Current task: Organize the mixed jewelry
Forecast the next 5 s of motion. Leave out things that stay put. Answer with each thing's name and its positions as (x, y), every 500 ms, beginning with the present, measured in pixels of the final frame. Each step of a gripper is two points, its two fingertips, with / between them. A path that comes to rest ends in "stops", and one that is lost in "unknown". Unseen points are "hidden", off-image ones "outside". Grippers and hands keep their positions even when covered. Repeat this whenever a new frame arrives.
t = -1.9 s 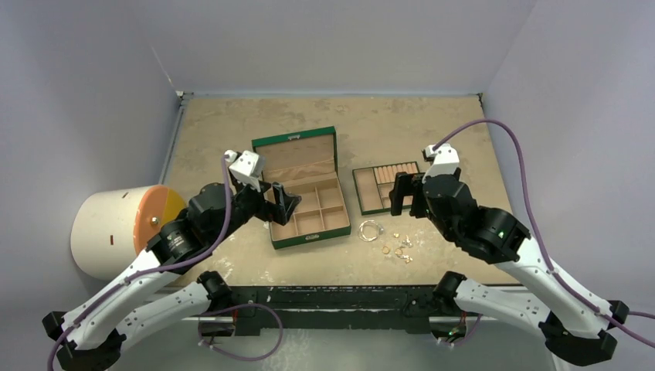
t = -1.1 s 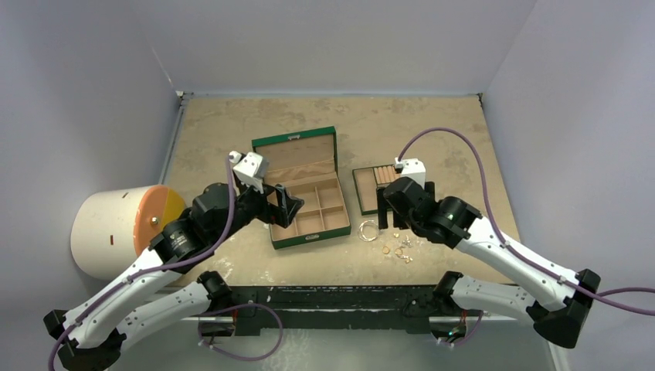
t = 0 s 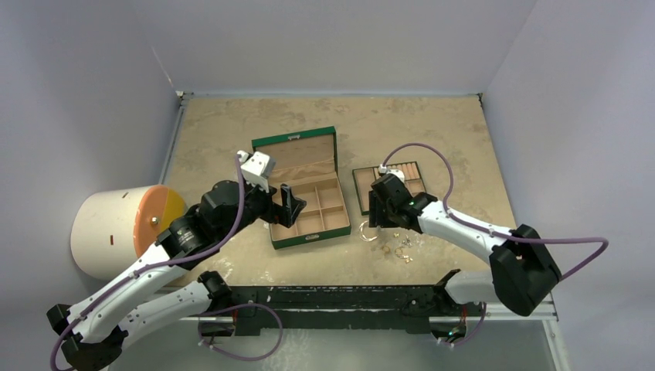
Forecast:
silver bracelet: (369, 231) (369, 231) (369, 231) (369, 220) (347, 203) (319, 196) (307, 195) (302, 196) (303, 199) stops
robot's left gripper: (277, 189)/(304, 202) (277, 189)/(304, 202) (276, 190)/(304, 203) (276, 190)/(304, 202) (265, 186)/(294, 197) (248, 180)/(279, 187) (241, 178)/(273, 184) stops
robot's right gripper: (371, 221)/(387, 221) (373, 225)/(382, 224) (377, 226)/(378, 226) (380, 218)/(381, 218) (359, 194)/(360, 194) (327, 189)/(329, 188) (313, 190)/(315, 189) (312, 192)/(313, 191) (309, 192)/(315, 192) (310, 193)/(317, 193) (327, 186)/(335, 185)

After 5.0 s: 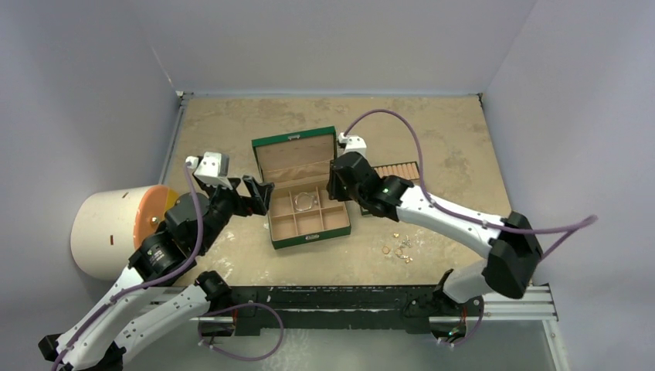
green insert tray with beige compartments: (390, 188) (390, 188) (390, 188) (390, 188) (390, 188) (392, 188) (395, 190) (390, 185) (366, 194) (334, 198) (317, 204)
robot's left gripper: (240, 178)/(272, 182) (241, 178)/(273, 182) (240, 177)/(273, 182) (241, 177)/(273, 182) (240, 177)/(273, 182) (239, 177)/(272, 181) (237, 177)/(270, 180) (236, 177)/(268, 180) (229, 177)/(262, 178) (213, 179)/(246, 176) (209, 179)/(243, 175)
robot's right gripper: (329, 186)/(337, 185) (374, 186)/(384, 186) (375, 194)/(384, 194) (373, 189)/(381, 189) (376, 188)/(381, 188) (380, 189)/(382, 189) (382, 190)/(382, 190) (381, 187)/(381, 187) (353, 196)/(353, 196) (321, 198)/(321, 198) (305, 206)/(305, 206)

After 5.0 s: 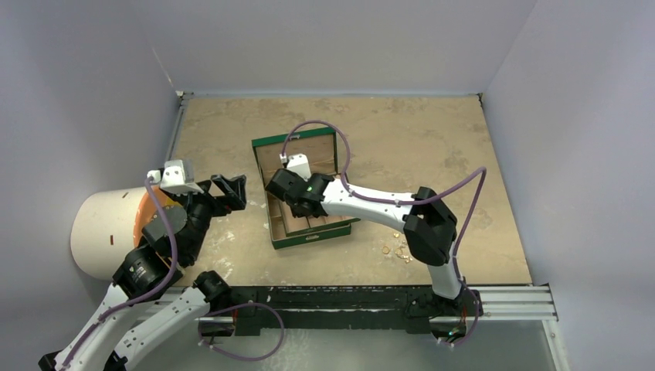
green insert tray with beige compartments: (316, 204) (310, 206) (308, 208) (306, 210) stops
robot's left gripper: (209, 179)/(243, 175) (208, 179)/(242, 175) (208, 179)/(241, 175) (208, 179)/(241, 176) (208, 179)/(241, 176) (210, 179)/(243, 175) (216, 178)/(250, 174) (225, 177)/(258, 175) stops
robot's right gripper: (304, 206)/(304, 206) (298, 207)/(298, 207) (295, 210)/(295, 210) (293, 212)/(293, 212) (288, 215)/(289, 215) (286, 214)/(294, 212) (325, 212)/(335, 210) (371, 221)/(380, 220) (381, 236)/(389, 237) (386, 245)/(392, 247) (386, 247)/(391, 248)

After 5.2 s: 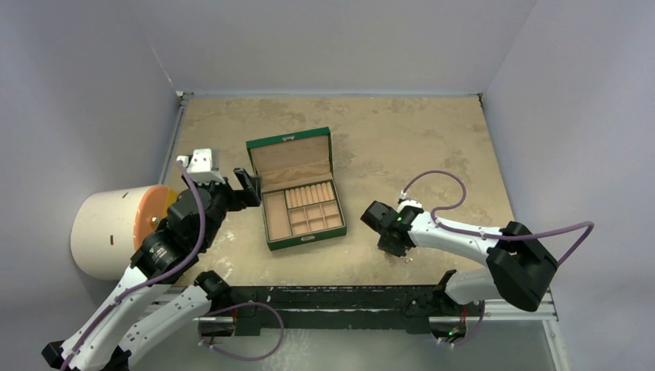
robot's left gripper: (226, 177)/(259, 176) (226, 177)/(259, 176) (228, 178)/(261, 177) (254, 189)/(281, 190) (289, 214)/(306, 214) (304, 218)/(314, 217) (308, 218)/(313, 217) (309, 218)/(311, 218) (310, 218)/(311, 218) (310, 218)/(310, 218) (314, 221)/(315, 221)
robot's right gripper: (388, 249)/(391, 250) (389, 250)/(389, 250) (387, 243)/(387, 243) (369, 229)/(369, 229) (339, 217)/(339, 217) (322, 214)/(322, 214) (313, 215)/(313, 215) (314, 215)/(314, 215) (314, 216)/(314, 216) (315, 221)/(326, 217) (333, 234)/(346, 220)

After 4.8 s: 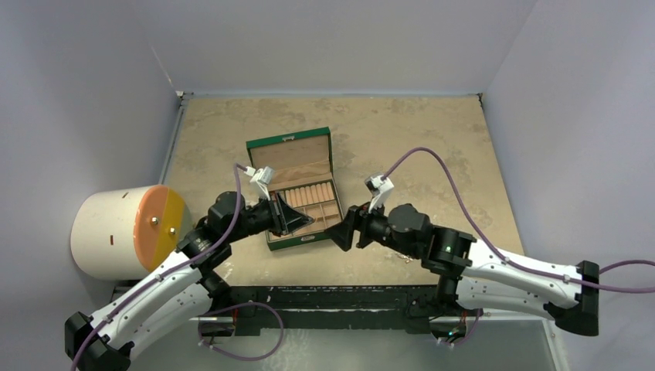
small gold ring: (312, 220) (316, 228) (317, 235) (312, 237) (311, 237) (310, 238) (311, 237) (311, 237) (311, 236) (311, 229) (305, 202)
robot's left gripper: (311, 219)/(312, 219) (316, 225)/(316, 226) (313, 233)/(313, 233) (310, 235)/(309, 236) (309, 236)/(309, 237) (309, 237)/(309, 237) (309, 234)/(309, 235) (309, 233)/(309, 233) (309, 230)/(309, 233) (303, 221)/(305, 227) (274, 196)/(283, 201)
robot's right gripper: (325, 230)/(341, 221) (329, 241)/(339, 225) (319, 245)/(323, 230) (315, 238)/(317, 228) (313, 237)/(313, 229) (312, 236)/(312, 230) (312, 236)/(312, 231) (312, 235)/(312, 233) (312, 234)/(312, 234) (314, 228)/(314, 228) (308, 200)/(308, 200)

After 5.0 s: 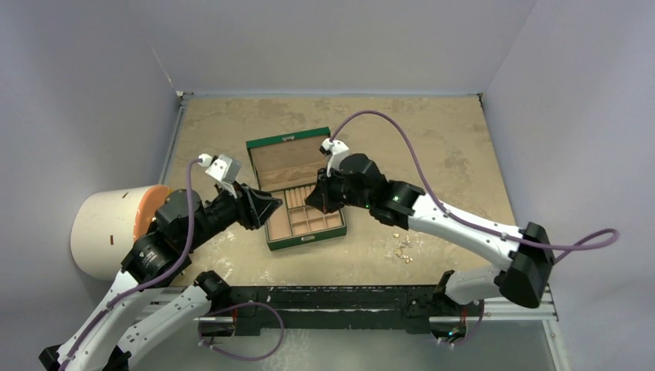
robot's left gripper: (271, 194)/(281, 199) (255, 184)/(265, 186) stops
robot's right gripper: (308, 199)/(308, 199) (306, 193)/(306, 193) (307, 193)/(307, 193) (307, 193)/(307, 193) (305, 192)/(307, 191) (312, 190)/(320, 188) (354, 202)/(365, 202) (391, 237)/(401, 239) (401, 249)/(408, 252) stops

